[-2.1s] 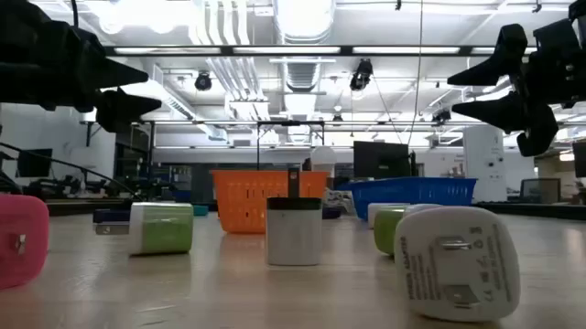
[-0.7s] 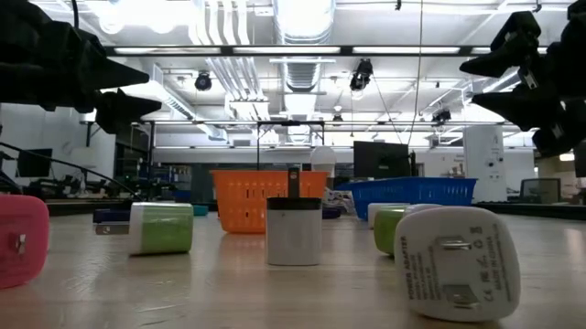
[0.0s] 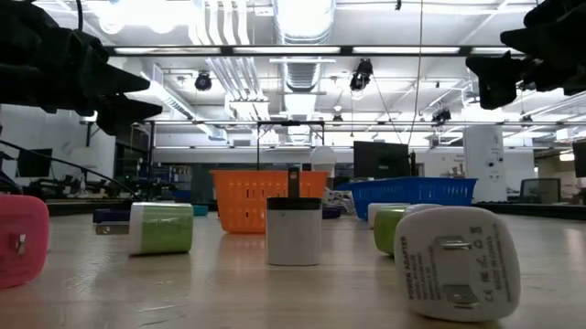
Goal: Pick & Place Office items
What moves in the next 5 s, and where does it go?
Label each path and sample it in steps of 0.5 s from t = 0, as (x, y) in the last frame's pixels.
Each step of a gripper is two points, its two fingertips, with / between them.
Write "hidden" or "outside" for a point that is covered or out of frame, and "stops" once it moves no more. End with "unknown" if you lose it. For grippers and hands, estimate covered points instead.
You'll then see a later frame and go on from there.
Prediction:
robot's left gripper: (163, 112)/(150, 89) (164, 116)/(152, 97) (164, 131)/(154, 115) stops
robot's right gripper: (500, 39)/(466, 64) (470, 87)/(451, 105) (519, 93)/(481, 116) outside/(579, 157) outside/(584, 123) outside outside outside outside outside outside

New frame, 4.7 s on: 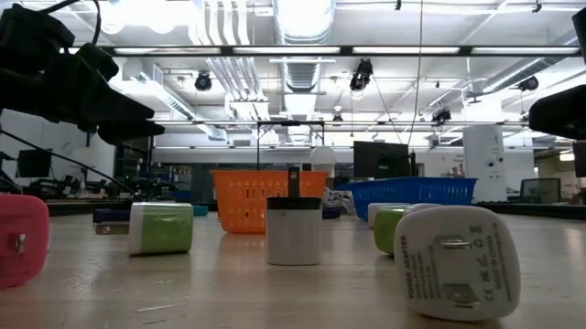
purple USB charger: hidden hidden hidden hidden (520, 180) (437, 99) (358, 43) (297, 84) (261, 124) (262, 142) (263, 160)
robot's right gripper: outside outside outside outside (525, 175)/(488, 172) (405, 81)/(392, 89) (358, 28)/(349, 38) (296, 73)/(294, 81) (254, 123)/(254, 127) (245, 132)/(246, 135) (253, 145)/(253, 148)

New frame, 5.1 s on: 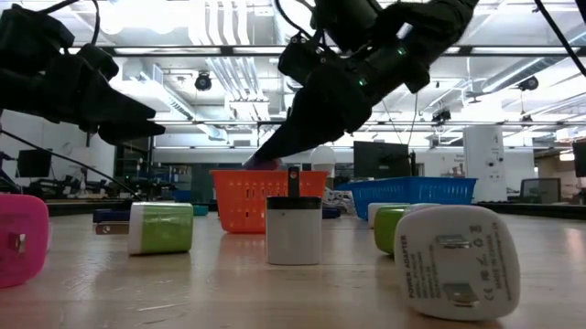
purple USB charger: (263, 164) (277, 163) (280, 179) (284, 190) hidden hidden hidden hidden hidden hidden hidden
robot's left gripper: (165, 132)/(155, 117) (165, 132)/(155, 117) (165, 132)/(155, 118) (165, 134)/(155, 119) (165, 134)/(155, 119) (165, 134)/(155, 119) (165, 134)/(155, 119) (165, 135)/(155, 121) (161, 158)/(163, 149) (153, 168)/(164, 164) (143, 185)/(159, 182)
robot's right gripper: (259, 155)/(258, 157) (275, 149)/(272, 152) (271, 174)/(266, 177) (278, 191)/(272, 193) (281, 195)/(275, 197) (281, 195)/(275, 197) (285, 195)/(272, 199) (264, 187)/(255, 188) (212, 72)/(204, 83) outside outside

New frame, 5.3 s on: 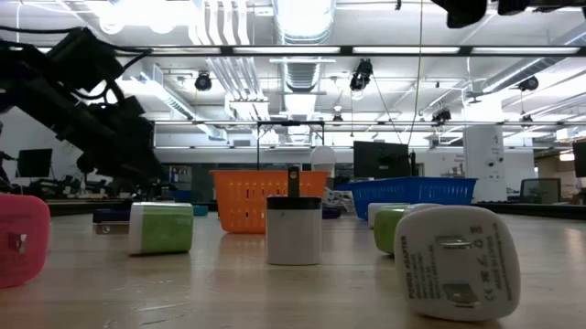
small white USB charger: hidden hidden hidden hidden hidden hidden hidden (175, 205) (195, 177) (204, 124) (201, 101)
robot's left gripper: (149, 181)/(168, 178) (154, 176)/(173, 185) (157, 194)/(177, 202) (157, 206)/(176, 214) (158, 206)/(177, 216) (159, 208)/(173, 215) (161, 209)/(168, 213) (167, 207)/(173, 210) (206, 177)/(211, 176) (212, 113)/(211, 108) (209, 106)/(207, 101)
robot's right gripper: outside outside outside/(428, 3) outside/(429, 4) outside/(429, 4) outside/(429, 4) outside/(429, 4) outside/(430, 3) outside/(430, 4) outside/(430, 1) outside

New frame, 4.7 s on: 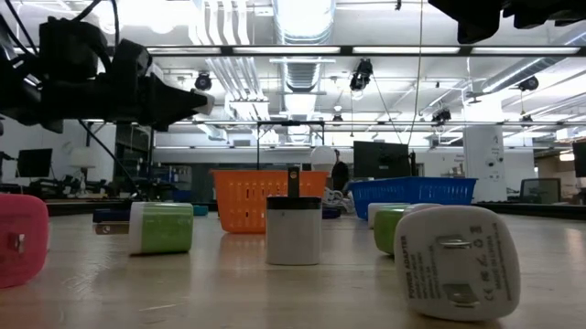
small white USB charger: (201, 101) (201, 101) (212, 101) (262, 103) (271, 128) (268, 155) (265, 181) (252, 202) hidden hidden hidden
robot's left gripper: (209, 106)/(207, 102) (209, 106)/(207, 101) (217, 105)/(214, 99) (275, 106)/(272, 100) (275, 134)/(273, 129) (273, 149)/(271, 145) (273, 188)/(271, 186) (265, 209)/(261, 209) (263, 214)/(260, 213) (273, 204)/(268, 201) (291, 140)/(289, 134)
robot's right gripper: outside outside outside outside outside/(430, 2) outside/(430, 5) outside/(430, 7) outside/(430, 8) outside/(430, 9) outside/(431, 19) (442, 29)/(420, 47)

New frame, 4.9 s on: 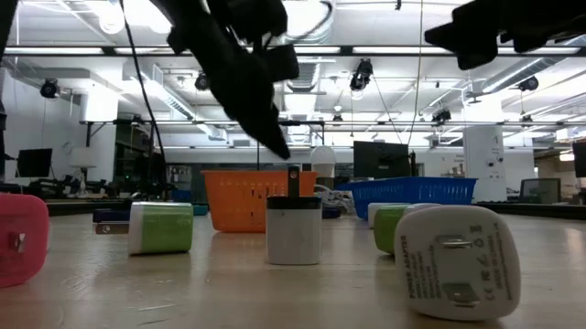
white USB charger: (388, 217) (388, 217) (388, 217) (388, 217) (388, 217) (388, 217) (388, 217) (390, 217) (393, 216) (377, 147) (352, 48)
robot's left gripper: (288, 155)/(286, 150) (269, 113)/(266, 102) (233, 100)/(226, 86) (229, 96)/(221, 81) (229, 95)/(222, 80) (229, 95)/(222, 80) (229, 96)/(221, 80) (229, 96)/(221, 80) (227, 103)/(220, 90) (227, 104)/(220, 91) (228, 100)/(222, 87)
robot's right gripper: (450, 20)/(425, 40) (414, 85)/(395, 98) (394, 150)/(372, 157) (383, 161)/(371, 172) (395, 186)/(384, 196) (391, 199)/(382, 207) (386, 231)/(378, 233) (388, 228)/(381, 230) (398, 227)/(387, 229) (378, 183)/(363, 185) outside

